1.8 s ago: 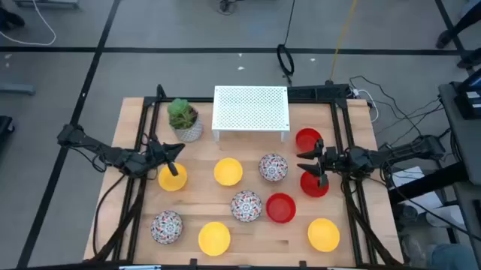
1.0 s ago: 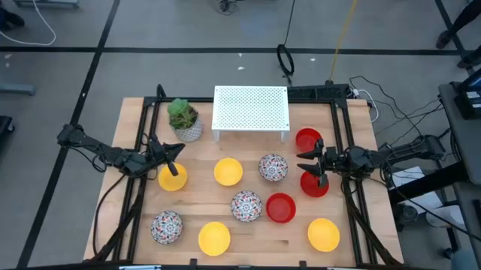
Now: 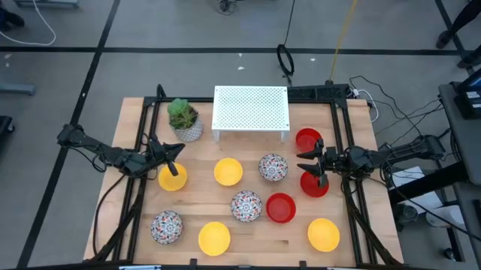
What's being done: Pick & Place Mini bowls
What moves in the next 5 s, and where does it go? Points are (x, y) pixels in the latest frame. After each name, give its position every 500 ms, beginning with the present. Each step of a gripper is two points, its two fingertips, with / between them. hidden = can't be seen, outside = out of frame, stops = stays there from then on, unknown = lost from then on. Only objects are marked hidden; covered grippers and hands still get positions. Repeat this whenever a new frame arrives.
robot's left gripper: (185, 145)/(186, 145) (185, 145)/(186, 145) (185, 145)/(186, 145) (185, 145)/(186, 145) (185, 145)/(186, 145) (185, 144)/(185, 145) (187, 149)/(187, 149) (187, 146)/(187, 147) (184, 143)/(184, 143) (193, 143)/(193, 144) (213, 149)/(213, 150)

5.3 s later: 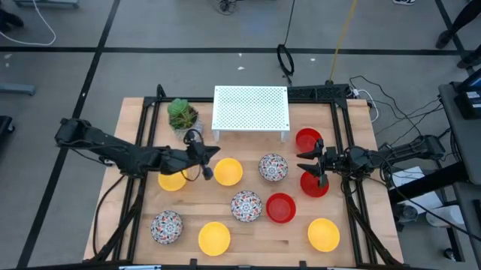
yellow mini bowl: (228, 172) (228, 172) (228, 172) (228, 172) (228, 172) (229, 172) (231, 168) (233, 164) (238, 138) (231, 106) (225, 96)
robot's left gripper: (221, 148)/(221, 148) (231, 158)/(232, 158) (233, 161)/(233, 162) (233, 155)/(234, 160) (230, 161)/(232, 170) (227, 180)/(226, 187) (228, 180)/(228, 187) (229, 181)/(229, 181) (244, 157)/(244, 157) (234, 112)/(234, 113) (231, 109)/(231, 110)

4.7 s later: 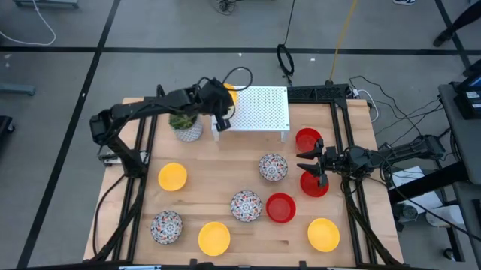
yellow mini bowl: (173, 177) (173, 177) (173, 177) (173, 177) (173, 177) (173, 177) (173, 177) (173, 177) hidden hidden (223, 92)
robot's left gripper: (229, 108)/(229, 108) (232, 109)/(232, 110) (233, 103)/(234, 105) (240, 114)/(242, 122) (214, 176)/(215, 184) (186, 185)/(189, 192) (175, 185)/(179, 191) (177, 189)/(178, 189) (201, 189)/(201, 189) (221, 150)/(221, 151) (231, 103)/(231, 103)

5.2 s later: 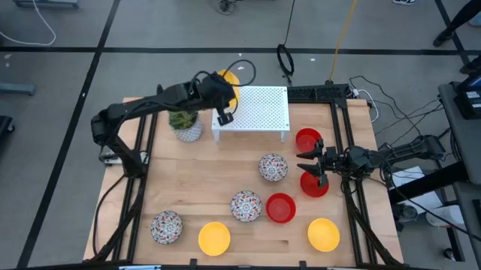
yellow mini bowl: (226, 83) (226, 85) (225, 88) (225, 88) (225, 89) (225, 90) stops
robot's left gripper: (230, 99)/(231, 100) (230, 100)/(230, 100) (229, 101)/(229, 101) (229, 101)/(230, 101) (229, 100)/(229, 101) (229, 100)/(230, 101) (228, 94)/(231, 99) (236, 100)/(239, 107) (223, 84)/(227, 90) (226, 91)/(231, 97) (224, 92)/(229, 98)

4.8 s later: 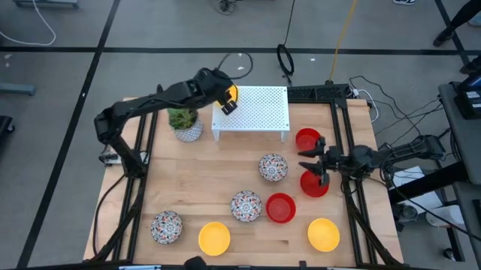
red mini bowl: (309, 140) (309, 140) (309, 140) (309, 140) (309, 140) (309, 140) (310, 140) (311, 123) (300, 96) hidden (278, 93)
robot's left gripper: (224, 85)/(229, 90) (226, 113)/(229, 119) (224, 132)/(226, 140) (219, 134)/(222, 142) (219, 134)/(221, 142) (218, 135)/(220, 142) (216, 135)/(218, 143) stops
robot's right gripper: (298, 164)/(298, 156) (301, 159)/(301, 152) (295, 149)/(297, 142) (295, 151)/(299, 145) (296, 150)/(301, 145) (299, 150)/(303, 145) (301, 148)/(301, 148) (305, 134)/(305, 134) (290, 107)/(290, 107) (275, 103)/(275, 103) (269, 103)/(269, 103)

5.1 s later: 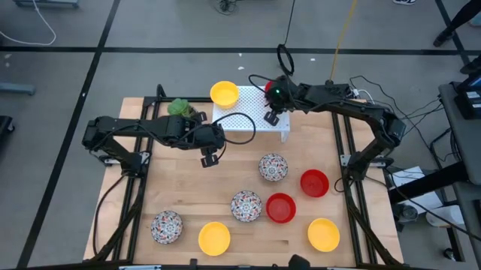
red mini bowl: (314, 183) (314, 183) (314, 183) (314, 183) (314, 183) (314, 183) (312, 177) (297, 162) (284, 134) (278, 97) (281, 84)
robot's right gripper: (269, 103)/(269, 103) (270, 102)/(273, 97) (284, 141)/(286, 136) (293, 185)/(294, 180) (299, 191)/(302, 186) (298, 190)/(301, 186) (300, 189)/(301, 188) (294, 180)/(294, 180) (279, 147)/(279, 147) (272, 104)/(272, 104) (274, 97)/(274, 97)

